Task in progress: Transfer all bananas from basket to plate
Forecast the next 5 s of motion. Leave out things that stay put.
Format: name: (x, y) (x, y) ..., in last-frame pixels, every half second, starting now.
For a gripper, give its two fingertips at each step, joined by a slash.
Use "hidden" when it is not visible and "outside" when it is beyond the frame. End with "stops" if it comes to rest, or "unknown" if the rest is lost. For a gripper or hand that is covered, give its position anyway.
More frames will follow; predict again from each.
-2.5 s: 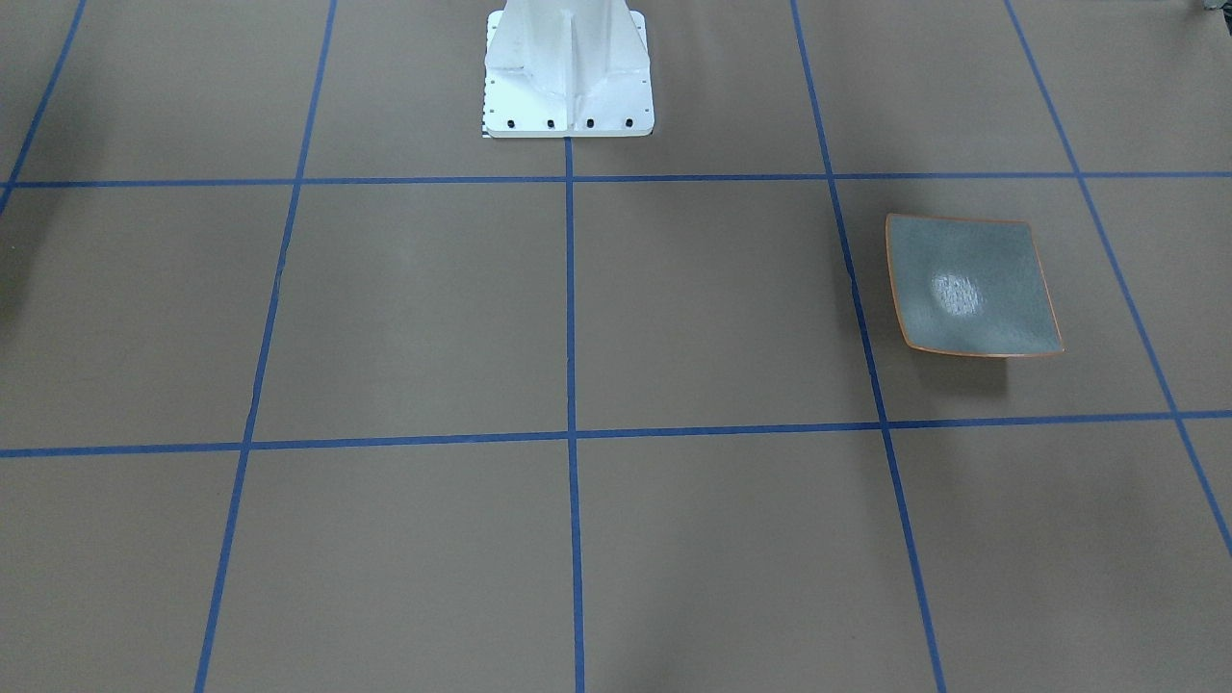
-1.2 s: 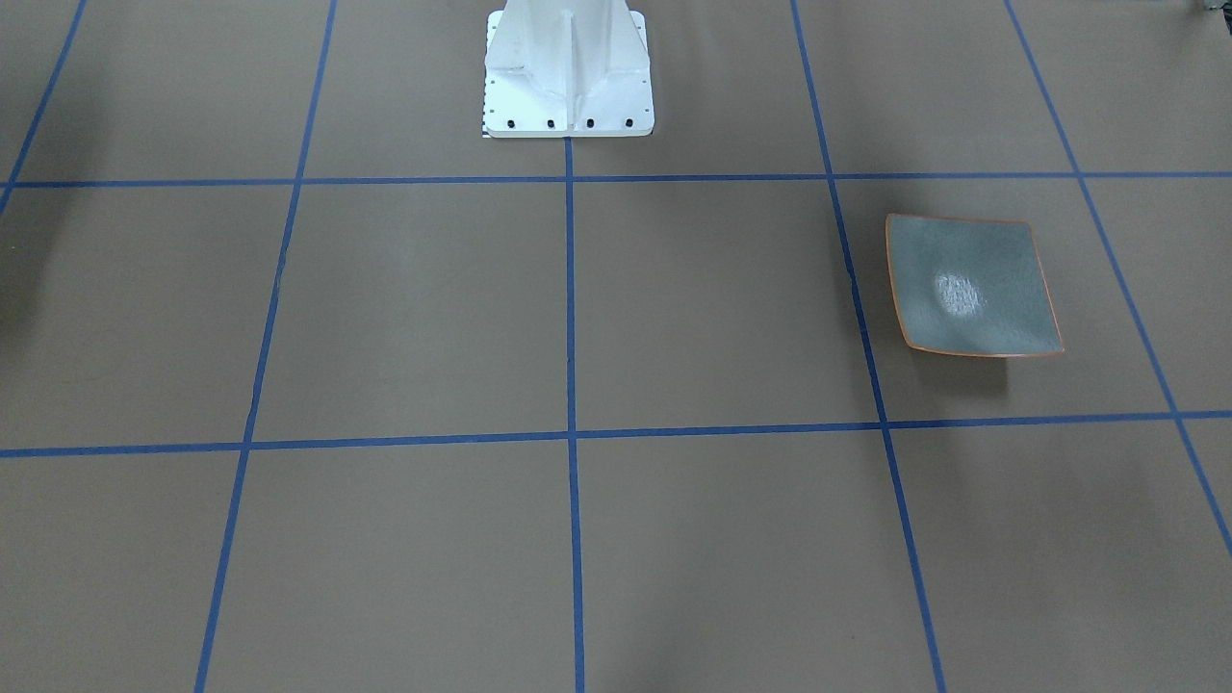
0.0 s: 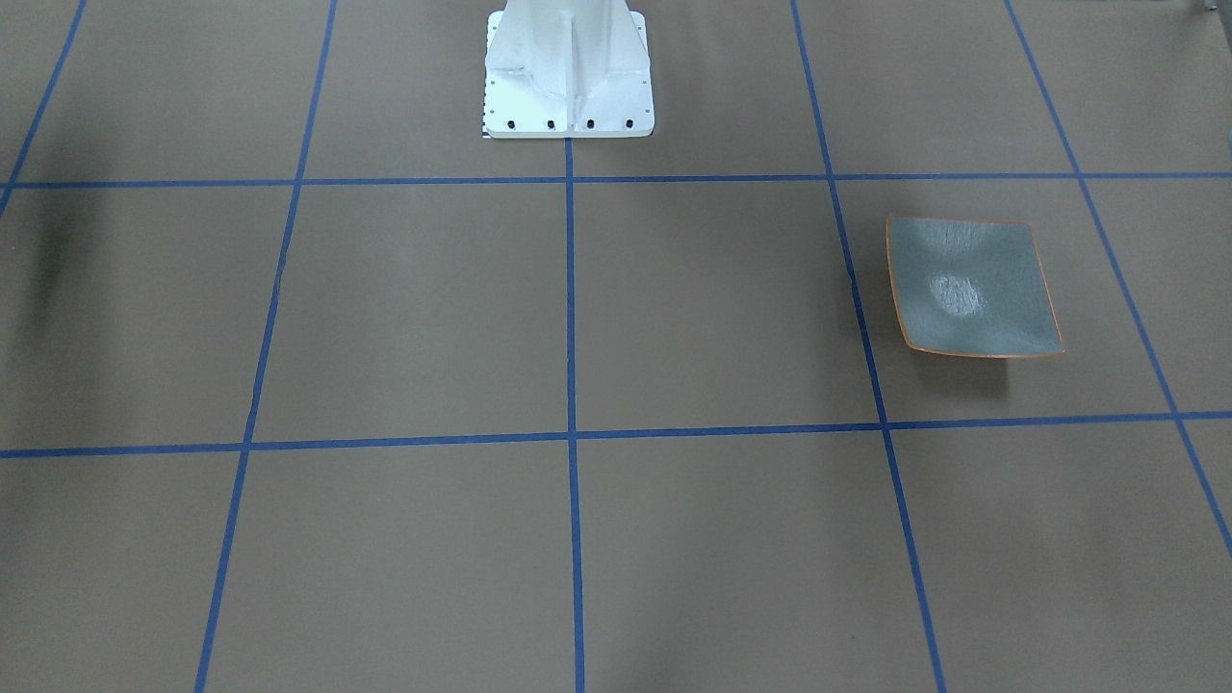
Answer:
yellow banana: hidden hidden (191, 364) (273, 332) (375, 292) (472, 254) stops
robot's left gripper: outside outside/(1212, 388) outside/(1179, 439) (1061, 428)/(1017, 437) (892, 380)/(861, 394) (757, 352)/(722, 370) (611, 305)/(561, 321) (545, 306)/(482, 318) (513, 293)/(442, 303) (512, 283)/(440, 292) (504, 277)/(443, 285)
robot's right gripper: outside outside (194, 319)/(144, 324) (350, 231)/(306, 238) (418, 201)/(380, 206) (449, 216)/(412, 221) (451, 224)/(415, 229) stops

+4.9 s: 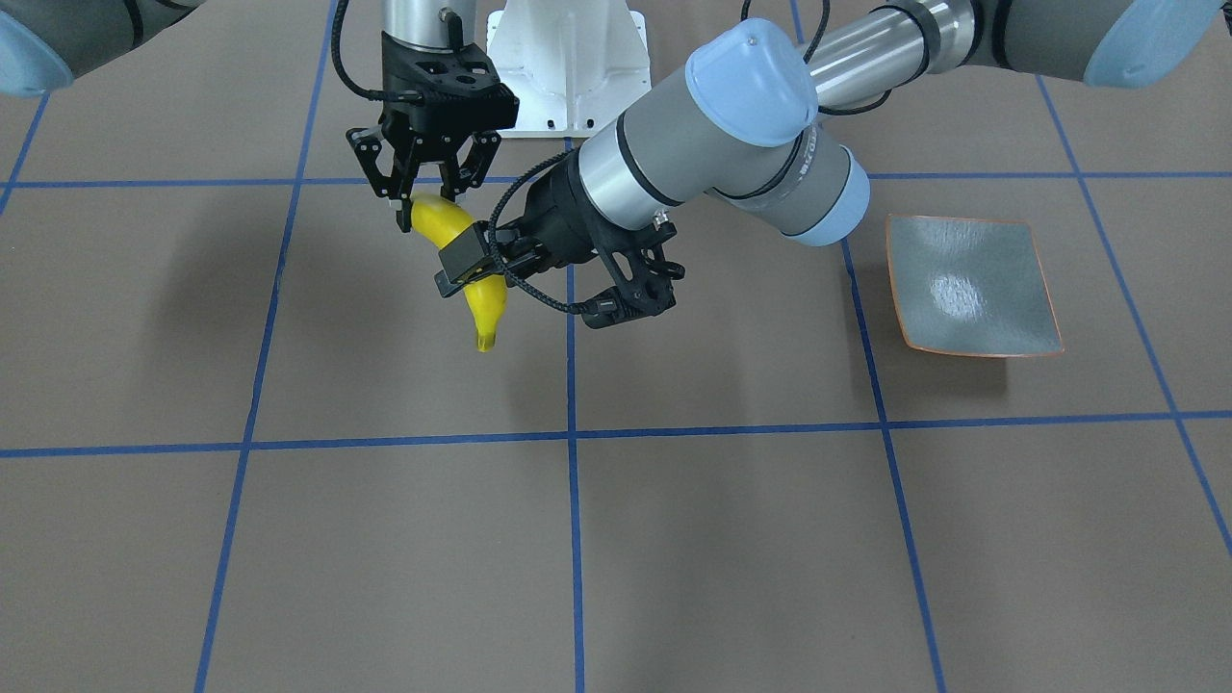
yellow banana: (470, 264) (470, 263) (470, 262) (469, 261) (468, 260) (518, 320) (624, 371) (778, 404) (931, 437) (1017, 434) (1030, 392)
robot's left gripper: (506, 277)/(443, 285) (497, 277)/(445, 283) (486, 274)/(446, 279) (481, 270)/(449, 273) (482, 270)/(450, 274) (510, 308)/(479, 316) (651, 430)/(625, 448) (882, 441)/(864, 460) (977, 448)/(957, 456) (1101, 490)/(1069, 492) (1121, 425)/(1078, 432)
robot's right gripper: (444, 226)/(407, 231) (444, 226)/(408, 231) (444, 226)/(408, 231) (449, 223)/(398, 230) (466, 208)/(382, 219) (453, 186)/(369, 198) (428, 178)/(343, 190) (370, 227)/(277, 245) (307, 305)/(208, 331) (277, 332)/(175, 355) (265, 340)/(163, 361)

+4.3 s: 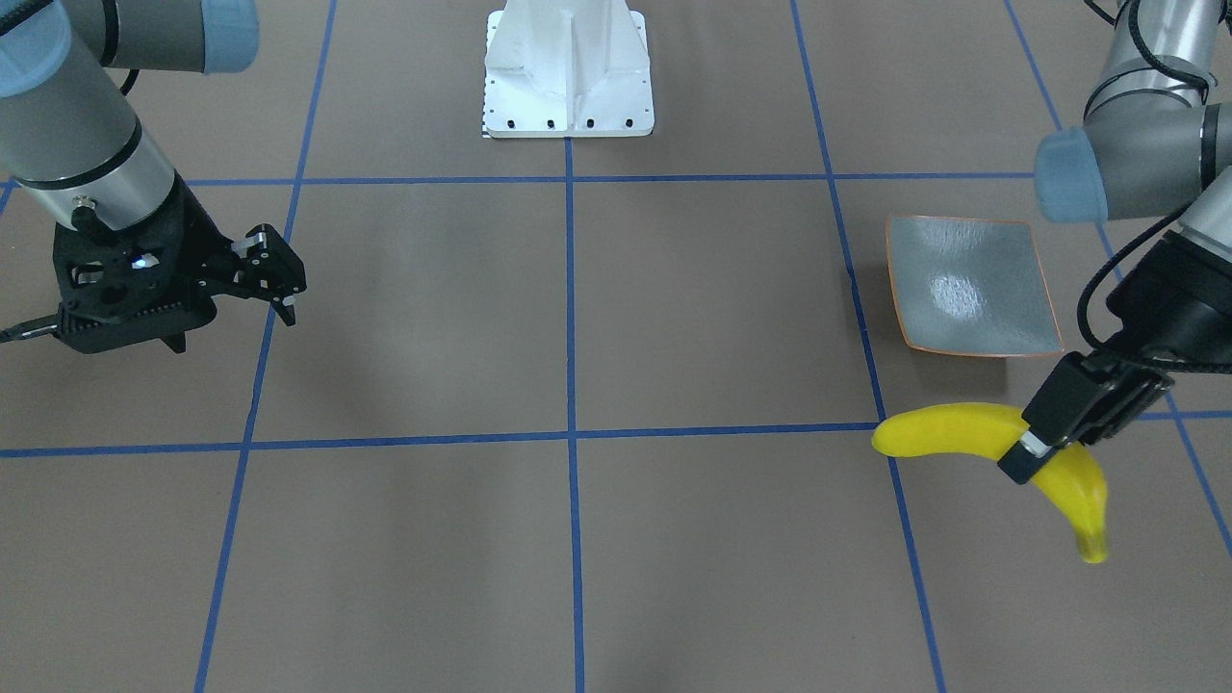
yellow banana: (1011, 454) (1024, 412) (1037, 370) (1051, 328) (1024, 311) (996, 294) (976, 285) (959, 278) (961, 281) stops
robot's left gripper: (1033, 471)/(1009, 475) (1146, 465)/(1104, 470) (1089, 373)/(1046, 383) (1070, 326)/(1028, 339) (997, 303)/(960, 313) (1002, 290)/(967, 301) (1000, 282)/(964, 292) (1005, 268)/(935, 288) (1000, 263)/(924, 284) (1013, 269)/(922, 288) (994, 273)/(901, 288)
robot's right gripper: (289, 320)/(189, 345) (270, 337)/(168, 360) (261, 342)/(159, 363) (260, 343)/(159, 364) (261, 343)/(159, 364) (260, 343)/(159, 364) (259, 344)/(158, 364) (257, 344)/(156, 364) (257, 342)/(156, 362) (202, 353)/(95, 370) (5, 358)/outside

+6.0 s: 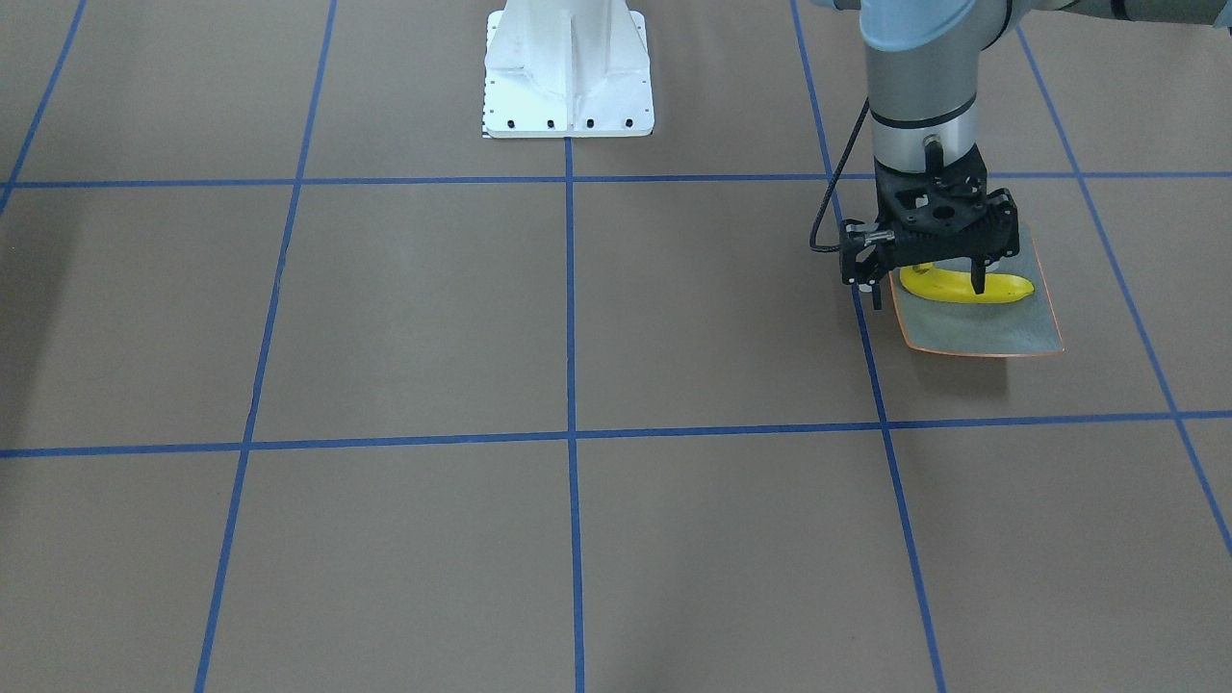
robot's left gripper: (973, 290)/(881, 304) (959, 301)/(867, 314) (941, 306)/(849, 317) (932, 307)/(841, 317) (931, 311)/(841, 321) (930, 311)/(840, 321) (925, 310)/(835, 320) stops

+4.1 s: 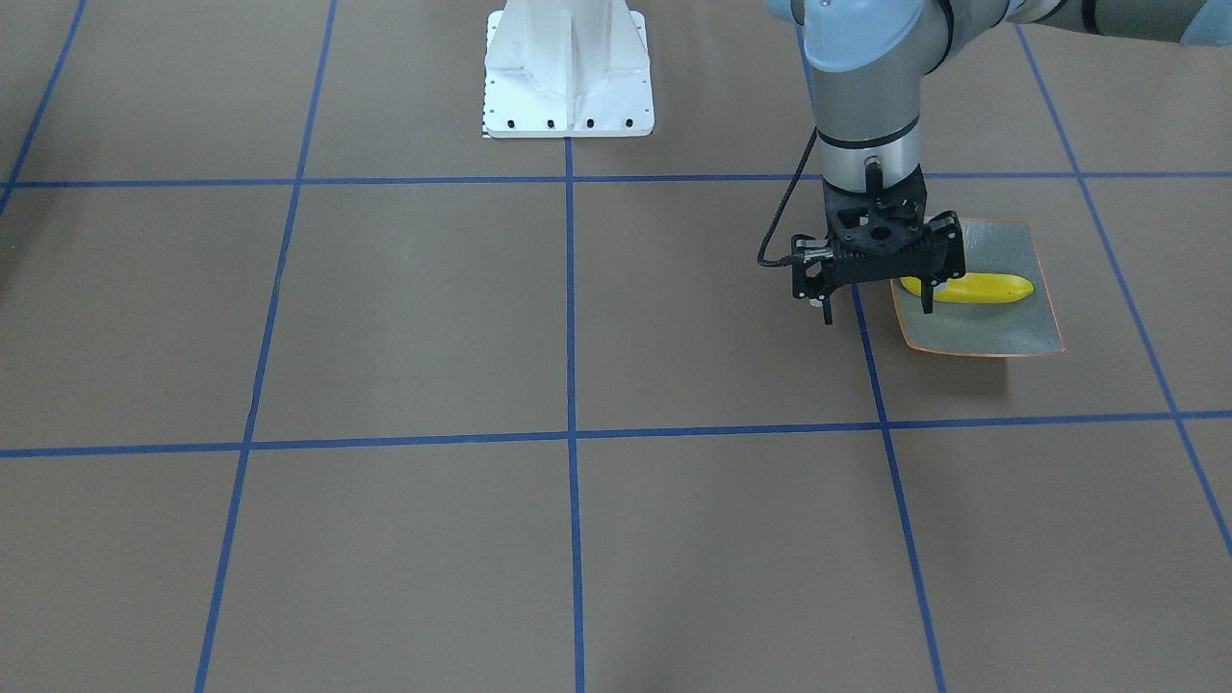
yellow banana with long stem: hidden hidden hidden hidden hidden hidden (210, 364) (277, 328) (376, 276) (464, 236) (507, 221)
robot's left gripper: (923, 309)/(833, 319) (919, 308)/(829, 318) (920, 310)/(831, 319) (920, 318)/(832, 327) (916, 321)/(828, 329) (878, 345)/(793, 351) (795, 365)/(722, 374) (713, 337)/(659, 347) (676, 318)/(632, 326) (650, 302)/(606, 305) (639, 291)/(597, 291)
robot's right gripper: outside outside outside outside outside outside (173, 327)/(124, 333) (329, 262)/(287, 269) (401, 220)/(362, 229) (478, 180)/(441, 193) (514, 168)/(479, 182)

